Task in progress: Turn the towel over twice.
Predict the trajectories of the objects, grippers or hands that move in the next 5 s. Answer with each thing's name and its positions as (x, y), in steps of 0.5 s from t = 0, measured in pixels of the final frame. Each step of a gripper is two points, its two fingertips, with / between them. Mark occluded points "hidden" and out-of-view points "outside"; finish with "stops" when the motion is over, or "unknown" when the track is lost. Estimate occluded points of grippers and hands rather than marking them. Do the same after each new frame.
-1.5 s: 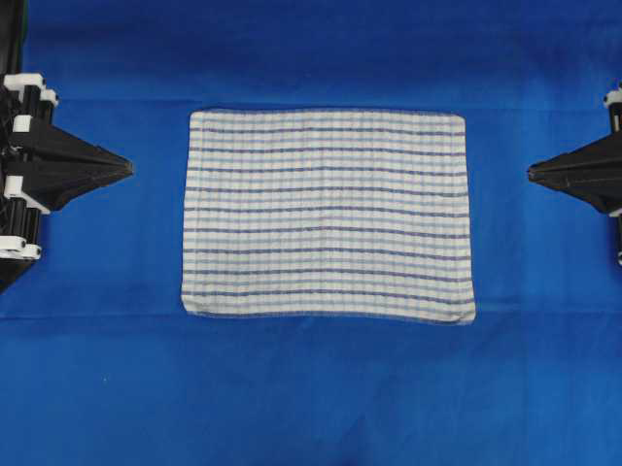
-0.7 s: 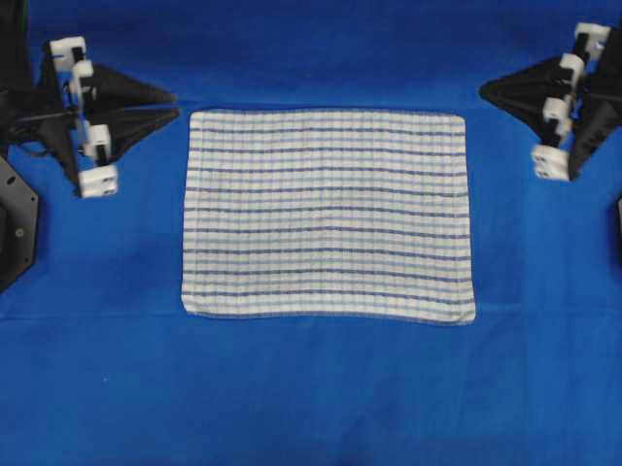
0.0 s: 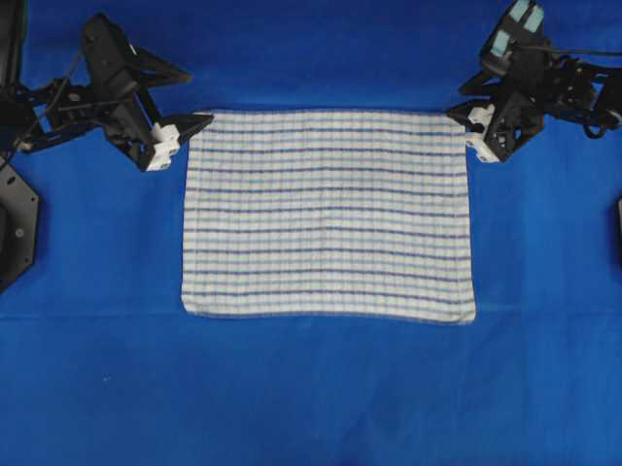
blue-striped white towel: (328, 215) (328, 214) (328, 213) (339, 129) (346, 52) (344, 21) (342, 98) (341, 148) (336, 191) (334, 200) (334, 201)
robot's left gripper: (187, 73)/(213, 122) (201, 96)/(215, 120) (205, 108)/(208, 112) (211, 25)/(213, 30) outside outside (207, 114)/(208, 120) (215, 228)/(215, 233) (209, 289)/(208, 295) (207, 296)/(205, 307) (211, 268)/(201, 324)
robot's right gripper: (444, 122)/(467, 83) (443, 126)/(462, 96) (448, 115)/(456, 102) (471, 15)/(482, 2) outside outside (491, 114)/(499, 98) (471, 229)/(477, 214) (460, 299)/(463, 284) (459, 307)/(462, 291) (457, 317)/(461, 262)

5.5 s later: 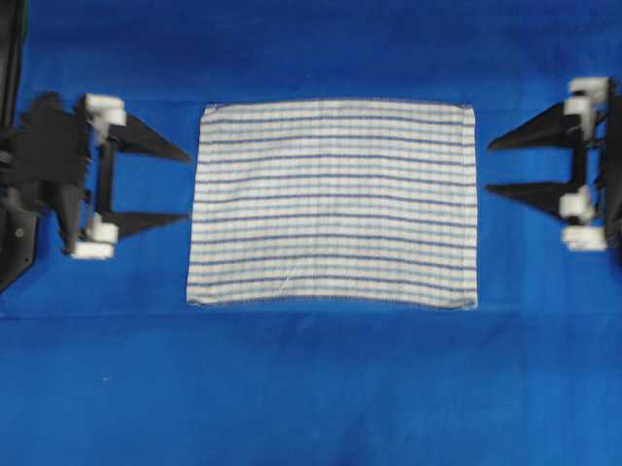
blue-striped white towel: (334, 201) (334, 201) (334, 201) (334, 201) (334, 201) (334, 200) (339, 178) (347, 113) (353, 35) (351, 38) (347, 97)
robot's left gripper: (191, 158)/(188, 223) (142, 132)/(144, 197) (178, 108)/(188, 168) (204, 77)/(223, 126) (212, 84)/(231, 128) (220, 108)/(222, 112) (218, 100)/(220, 104) (220, 20)/(223, 25) outside outside (219, 168)/(219, 173)
robot's right gripper: (490, 203)/(495, 135) (511, 181)/(519, 114) (486, 145)/(504, 87) (459, 119)/(485, 74) (450, 127)/(476, 86) (458, 114)/(466, 101) (460, 99)/(468, 86) (500, 2)/outside outside outside (491, 151)/(501, 136)

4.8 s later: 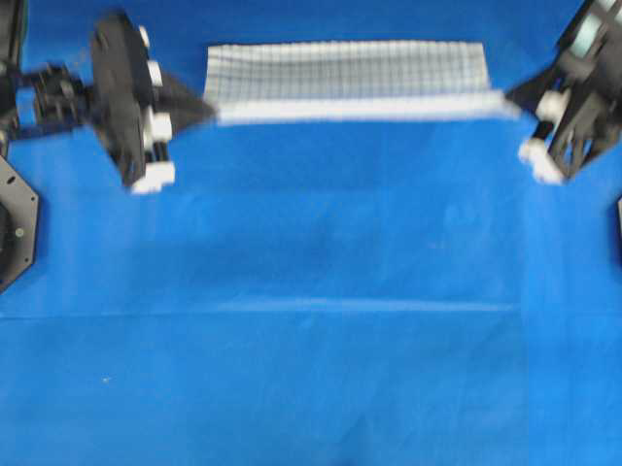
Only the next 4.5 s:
blue-striped white towel: (350, 83) (343, 124) (336, 166) (331, 192) stops
robot's left gripper: (217, 109)/(218, 114) (218, 238)/(218, 243) (211, 278)/(210, 283) (211, 276)/(209, 287) (211, 255)/(199, 307) (220, 186)/(210, 249) (169, 90)/(176, 158) (160, 84)/(170, 148) (127, 107)/(132, 173) (97, 152)/(93, 215)
robot's right gripper: (506, 101)/(517, 85) (470, 231)/(478, 217) (463, 296)/(470, 280) (461, 296)/(467, 280) (447, 290)/(469, 238) (461, 199)/(483, 134) (514, 120)/(541, 56) (511, 121)/(531, 60) (540, 137)/(557, 72) (546, 180)/(556, 127)

